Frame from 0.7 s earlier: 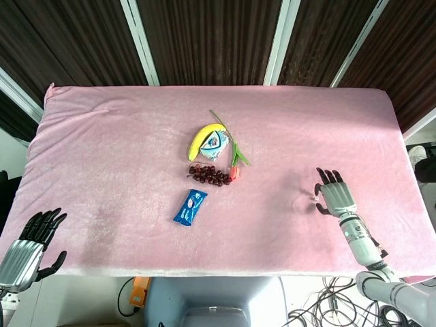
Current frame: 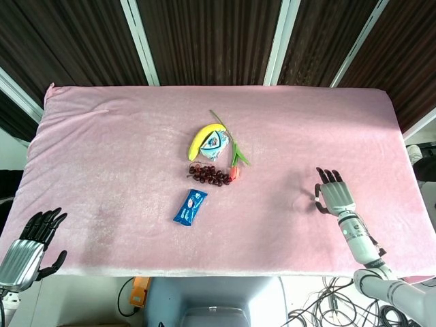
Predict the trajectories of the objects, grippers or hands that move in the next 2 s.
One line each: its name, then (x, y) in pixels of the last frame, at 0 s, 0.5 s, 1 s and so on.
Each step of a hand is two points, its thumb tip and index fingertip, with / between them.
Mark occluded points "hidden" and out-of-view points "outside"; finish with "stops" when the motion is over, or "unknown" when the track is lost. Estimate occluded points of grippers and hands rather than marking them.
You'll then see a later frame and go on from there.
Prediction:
small white die: (317, 199) (313, 196) (271, 188) (221, 191) (207, 190)
right robot hand: (317, 202)/(317, 197) (313, 199)/(313, 194) (290, 191)/(288, 171) (300, 205)/(300, 159) (334, 225)/(337, 180)

